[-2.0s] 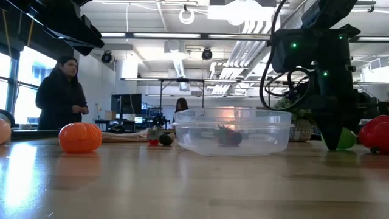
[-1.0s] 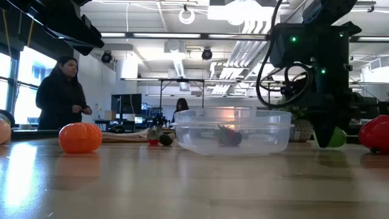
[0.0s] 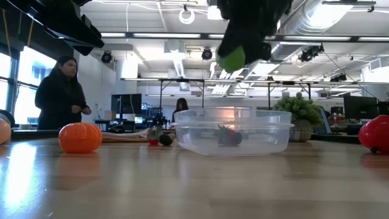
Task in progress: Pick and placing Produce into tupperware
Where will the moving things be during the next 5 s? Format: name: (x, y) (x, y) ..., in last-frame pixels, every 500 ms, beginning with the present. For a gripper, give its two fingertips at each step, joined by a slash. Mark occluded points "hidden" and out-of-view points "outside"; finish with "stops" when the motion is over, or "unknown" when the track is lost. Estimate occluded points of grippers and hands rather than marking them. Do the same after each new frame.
green toy lime: (232, 58) (220, 110) (220, 125) (220, 125) (219, 125) (218, 125) (217, 125) (215, 124) (213, 123) (211, 122) (205, 126)
robot's right gripper: (220, 58)/(226, 73) (212, 124)/(216, 128) (213, 135)/(215, 136) (213, 134)/(215, 136) (211, 134)/(214, 134) (208, 132)/(212, 133) (205, 131)/(210, 132) (205, 130)/(209, 132) (203, 129)/(209, 132) (198, 125)/(205, 131) (200, 131)/(209, 135)

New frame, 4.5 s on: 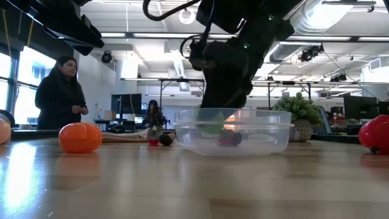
green toy lime: (211, 122) (205, 126) (200, 129) (194, 133) stops
red toy pepper: (378, 134) (378, 134) (378, 134) (378, 134) (378, 134) (379, 134) (378, 134) (378, 134) (378, 134) (378, 133) (352, 105)
robot's right gripper: (198, 125)/(205, 131) (200, 131)/(209, 135) (210, 100)/(218, 111) (301, 85)/(320, 87) (340, 111)/(369, 109) (354, 133)/outside (355, 138)/outside (362, 139)/outside (365, 146)/outside (369, 147)/outside (365, 146)/outside

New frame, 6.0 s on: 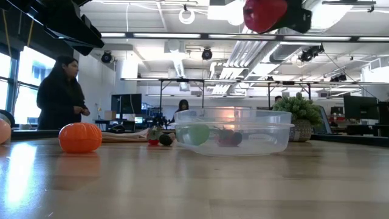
red toy pepper: (265, 13) (233, 81) (238, 116) (241, 124) (239, 123) (238, 123) (237, 124) (235, 125) (231, 126) (226, 128) (226, 128)
robot's right gripper: (252, 2)/(258, 31) (223, 81)/(231, 94) (233, 129)/(238, 133) (235, 130)/(240, 134) (232, 130)/(238, 133) (230, 130)/(237, 132) (229, 130)/(237, 131) (226, 128)/(234, 130) (223, 127)/(233, 130) (228, 122)/(238, 127) (257, 60)/(276, 75)

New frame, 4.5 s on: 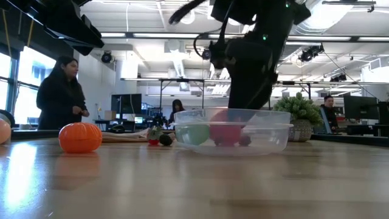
robot's right gripper: (228, 122)/(238, 127) (257, 60)/(276, 75) (348, 64)/outside outside outside outside outside outside outside outside outside

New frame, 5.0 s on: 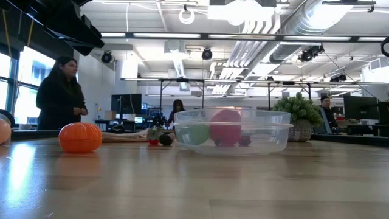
dark green toy watermelon: hidden hidden hidden hidden (367, 91) (296, 33) (241, 53) (238, 76) (235, 99) (234, 108) (233, 107)
robot's right gripper: outside outside outside outside (349, 93)/(380, 110) (283, 35)/(295, 50) (230, 52)/(240, 66) (223, 106)/(231, 113) (225, 113)/(232, 119) (223, 113)/(231, 118) (222, 113)/(231, 118)

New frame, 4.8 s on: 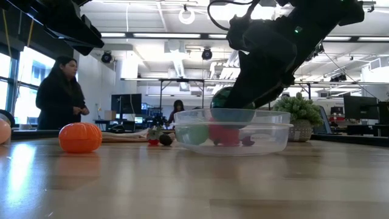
dark green toy watermelon: (233, 108) (232, 107) (232, 107) (231, 106) (236, 117) (239, 125) stops
robot's right gripper: (223, 114)/(231, 118) (221, 112)/(231, 118) (221, 113)/(232, 118) (220, 110)/(229, 115) (219, 109)/(230, 114) (207, 81)/(221, 89) (203, 46)/(223, 57) (207, 66)/(229, 71) (210, 91)/(228, 99) (210, 119)/(226, 121) (208, 128)/(224, 129)

